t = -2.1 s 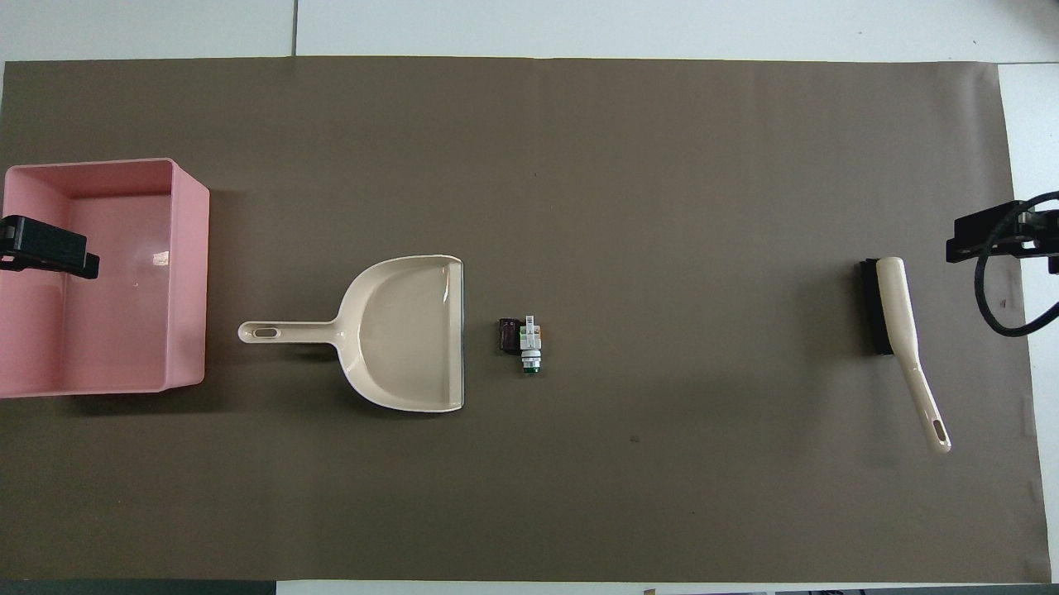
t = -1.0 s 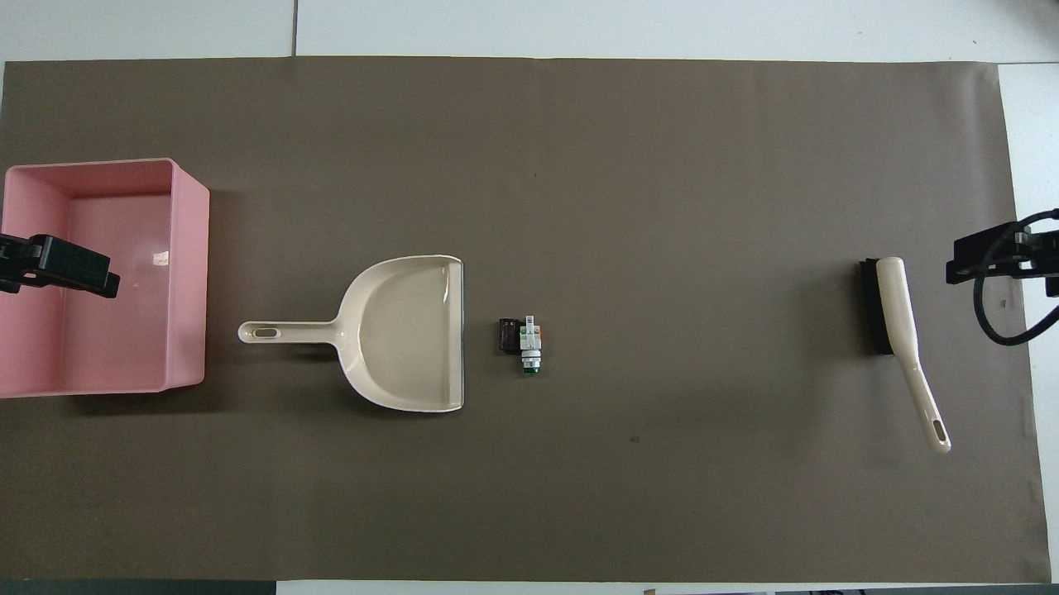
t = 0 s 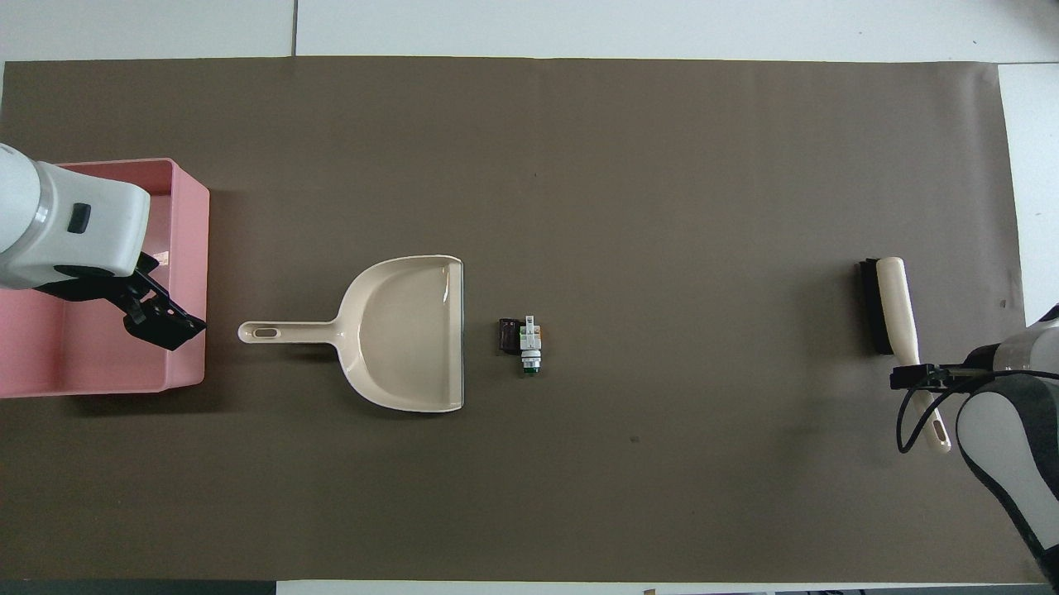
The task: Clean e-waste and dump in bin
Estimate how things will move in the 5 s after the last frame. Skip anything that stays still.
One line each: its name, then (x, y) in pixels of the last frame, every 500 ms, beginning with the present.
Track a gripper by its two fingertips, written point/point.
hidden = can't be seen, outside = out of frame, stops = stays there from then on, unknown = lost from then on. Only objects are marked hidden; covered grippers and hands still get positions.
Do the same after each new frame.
beige hand brush with black bristles: (900, 339) (900, 339) (903, 339) (880, 334) (805, 318) (683, 348) (619, 362) (543, 377) (455, 393) (493, 380) (680, 330)
dark cylindrical capacitor: (510, 336) (510, 336) (510, 336) (510, 336) (510, 336) (510, 336) (510, 336) hidden hidden hidden (357, 306)
white and orange push-button switch: (531, 345) (531, 345) (531, 345) (531, 345) (531, 345) (531, 345) (531, 345) hidden hidden (411, 364) (390, 351)
robot's left gripper: (192, 325)/(148, 268) (253, 329)/(236, 267) (284, 344)/(275, 287) (311, 361)/(304, 309) (313, 347)/(311, 327) (296, 347)/(293, 326) (324, 344)/(324, 323) (329, 343)/(330, 322) (328, 346)/(329, 325) (331, 340)/(331, 319) (305, 330)/(305, 309)
robot's right gripper: (960, 383)/(896, 380) (955, 389)/(898, 389) (941, 392)/(901, 392) (927, 392)/(909, 392) (826, 376)/(806, 376) (700, 409)/(681, 411) (641, 412)/(623, 415) (574, 422)/(557, 425) (472, 455)/(455, 459) (486, 448)/(468, 451) (691, 396)/(670, 395)

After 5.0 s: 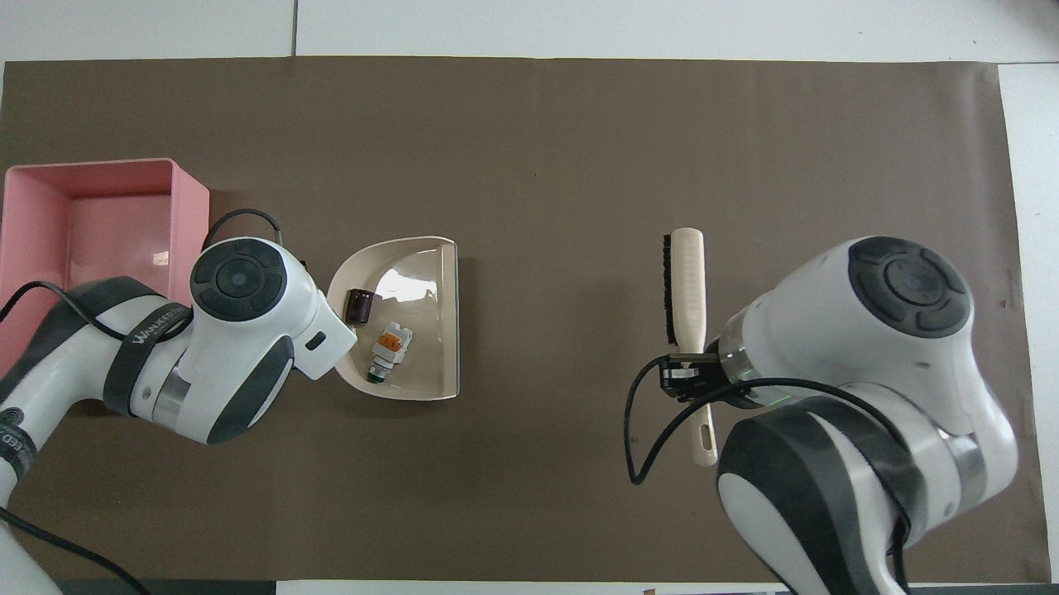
beige dustpan: (379, 317) (258, 278) (110, 252) (23, 262) (23, 262) (18, 269) (0, 274) (91, 283) (231, 299) (364, 316) (399, 321)
beige hand brush with black bristles: (688, 327) (862, 315) (894, 322) (872, 323) stops
dark cylindrical capacitor: (357, 306) (241, 269) (96, 241) (2, 243) hidden hidden hidden hidden hidden hidden hidden
white and orange push-button switch: (389, 350) (269, 316) (118, 292) (11, 293) (79, 288) (153, 291) (156, 293) hidden hidden hidden (156, 293)
robot's left gripper: (302, 329)/(302, 308) (177, 291)/(176, 267) (3, 273)/(3, 248) outside outside outside outside outside (151, 298)/(155, 273) (290, 316)/(292, 294) (323, 326)/(325, 296)
robot's right gripper: (703, 394)/(683, 393) (905, 375)/(886, 377) (919, 379)/(901, 380) (897, 379)/(880, 380) (913, 371)/(877, 373) (1057, 268)/(974, 271) outside/(1053, 281) outside/(1017, 278) outside/(1016, 278) outside/(988, 284) outside/(994, 280)

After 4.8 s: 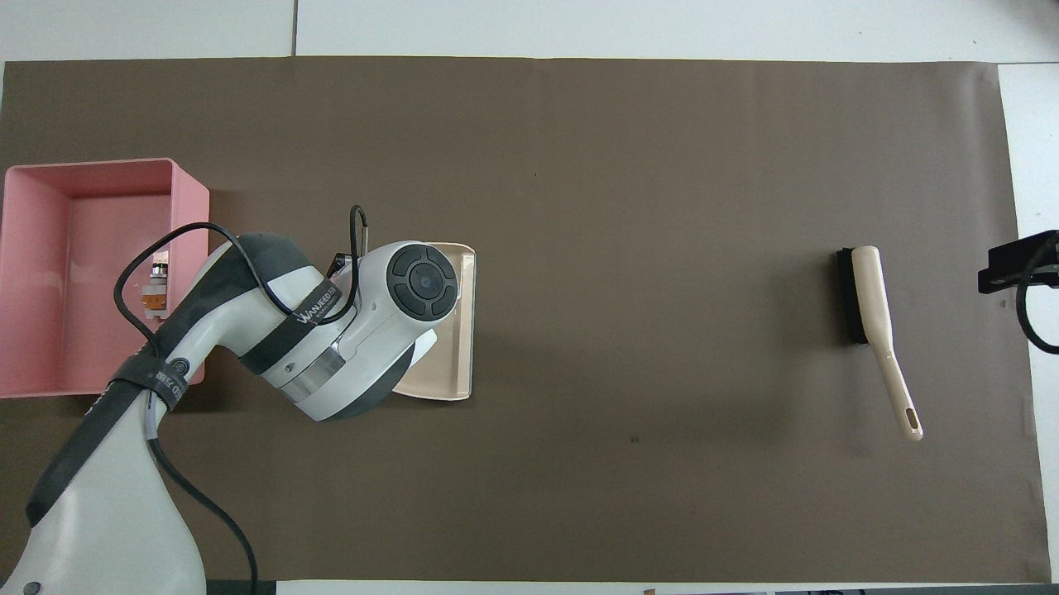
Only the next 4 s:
robot's left gripper: (323, 320)/(324, 299) (309, 341)/(304, 280) (257, 344)/(208, 296) (191, 316)/(120, 302) (100, 299)/(19, 299) (56, 282)/outside (57, 272)/outside stops
robot's right gripper: outside/(989, 281) outside/(978, 281) outside/(969, 279) outside/(965, 273) (1055, 280)/(955, 268) stops

